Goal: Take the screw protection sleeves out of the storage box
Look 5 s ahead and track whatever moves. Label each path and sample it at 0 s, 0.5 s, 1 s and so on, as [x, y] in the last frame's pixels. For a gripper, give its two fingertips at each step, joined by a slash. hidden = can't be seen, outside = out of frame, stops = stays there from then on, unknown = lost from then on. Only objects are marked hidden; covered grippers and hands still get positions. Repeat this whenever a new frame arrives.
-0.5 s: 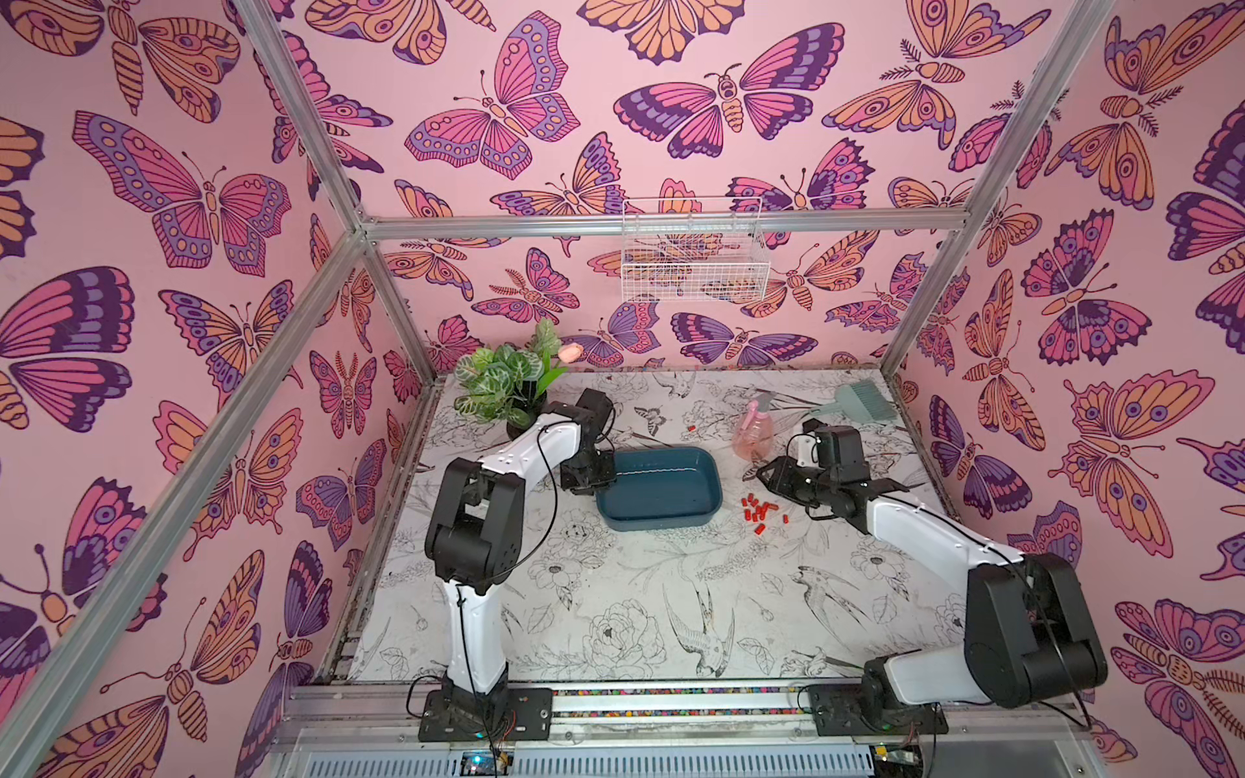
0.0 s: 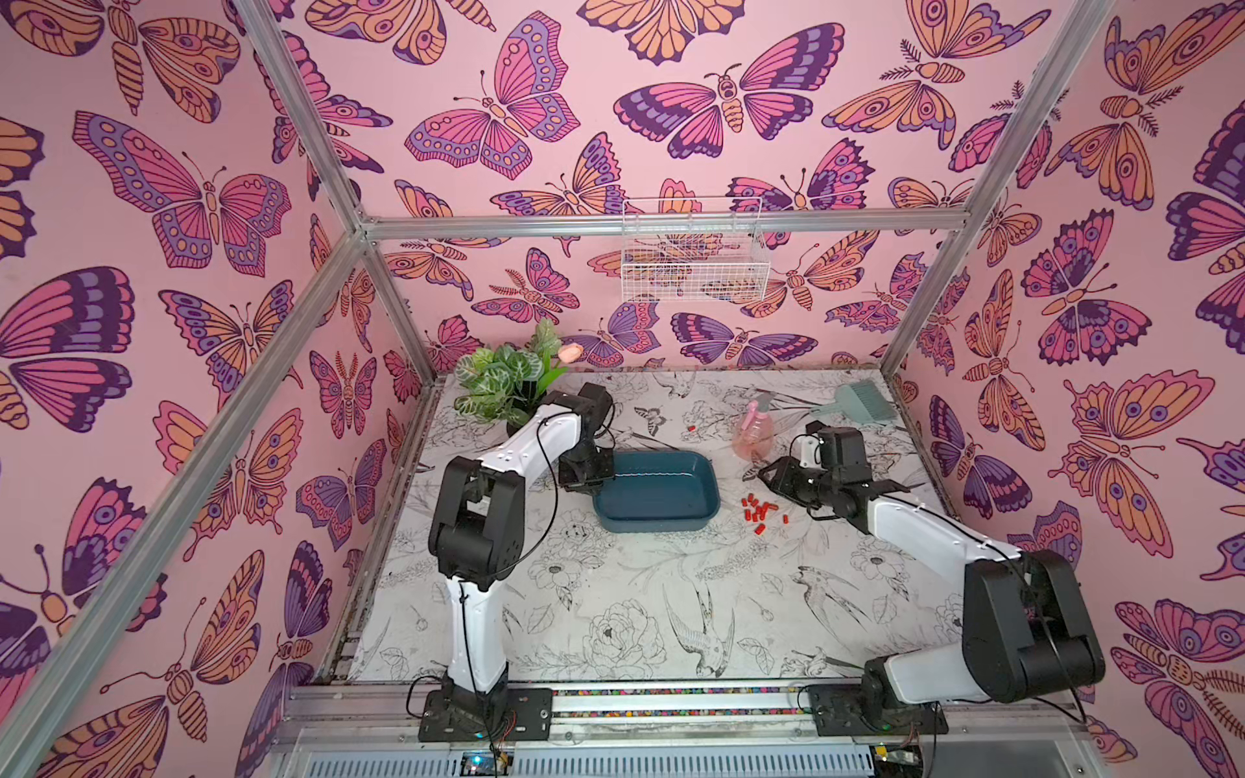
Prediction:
robot's left gripper: [596, 494]/[599, 494] [604, 506]/[607, 505] [595, 516]/[599, 516] [580, 507]/[583, 506] [575, 493]/[592, 492] [570, 463]/[593, 460] [557, 474]/[581, 470] [538, 479]/[568, 473] [530, 500]/[567, 490] [527, 503]/[563, 492] [501, 501]/[542, 489]
robot's right gripper: [760, 474]/[772, 480] [761, 478]/[773, 486] [761, 479]/[773, 486] [760, 480]/[772, 487] [759, 482]/[771, 489] [759, 482]/[771, 490] [779, 474]/[791, 481] [791, 469]/[804, 475] [796, 467]/[809, 473] [801, 467]/[815, 473] [809, 463]/[830, 469]

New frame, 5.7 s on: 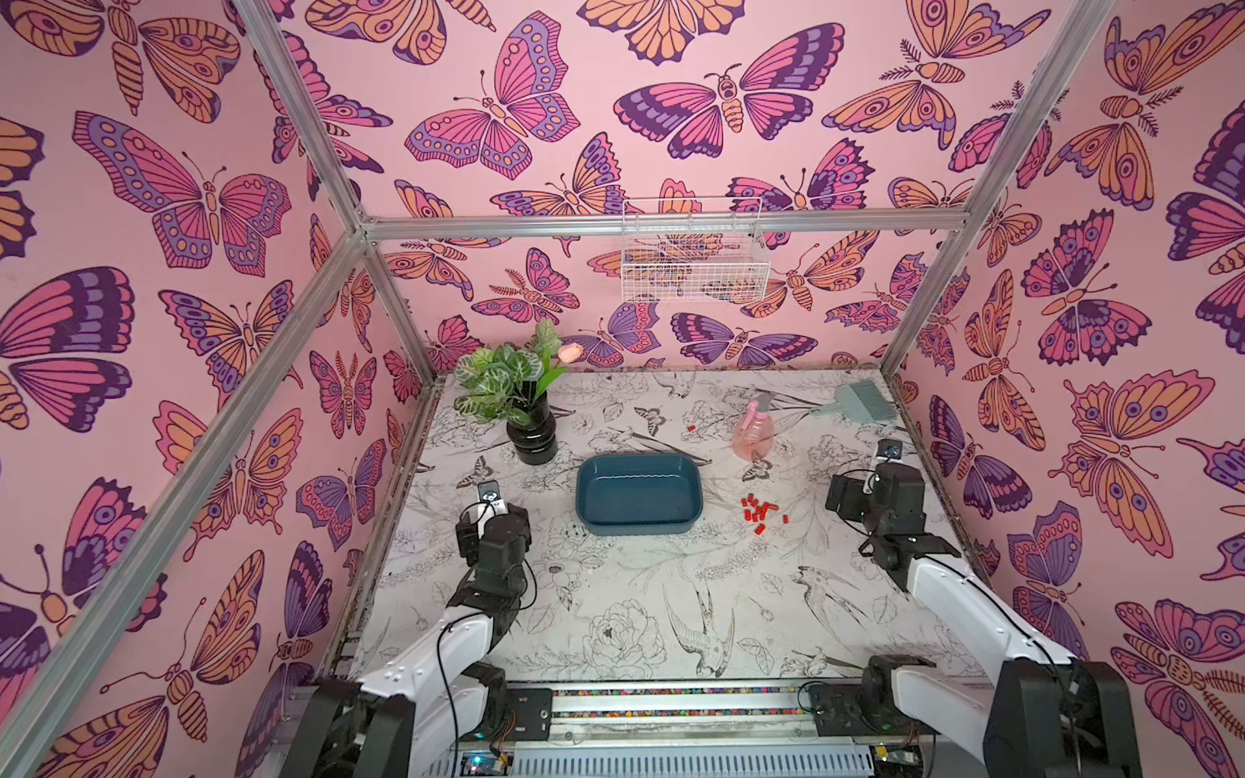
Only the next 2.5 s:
robot's left gripper: [468, 515]/[507, 506] [468, 494]/[509, 485] [471, 494]/[517, 485] stops

